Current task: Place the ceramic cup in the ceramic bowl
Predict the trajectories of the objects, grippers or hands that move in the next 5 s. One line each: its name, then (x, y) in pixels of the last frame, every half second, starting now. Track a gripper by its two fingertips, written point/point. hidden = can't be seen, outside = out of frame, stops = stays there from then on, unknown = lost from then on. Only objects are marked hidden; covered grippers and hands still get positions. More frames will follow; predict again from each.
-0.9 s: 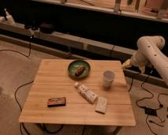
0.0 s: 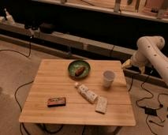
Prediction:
pale gray cup: (108, 79) (108, 79) (108, 79) (108, 79) (108, 79) (108, 79) (108, 79) (109, 78) (110, 76) (108, 76) (106, 75)
robot's right gripper: (142, 75)/(124, 71) (142, 75)/(124, 71) (142, 75)/(124, 71) (138, 70)/(121, 67) (134, 72)/(116, 69) (130, 75)/(114, 73) (128, 76)/(113, 74) (127, 75)/(114, 76) (121, 75)/(117, 76) (117, 74)/(116, 74) (113, 73)/(112, 73)

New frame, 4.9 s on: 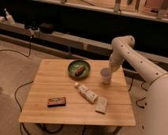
pale gray cup: (106, 75) (105, 71) (100, 58) (87, 52) (83, 56) (82, 61) (83, 65) stops
robot's right gripper: (114, 73)/(113, 73) (113, 70)/(112, 70) (110, 56)/(109, 56) (95, 49)/(94, 49) (90, 54)/(89, 54) (89, 58)/(88, 58) (90, 62)/(89, 61) (93, 64)/(86, 62) (97, 65)/(85, 62) (97, 65)/(85, 62) (99, 63)/(87, 61)

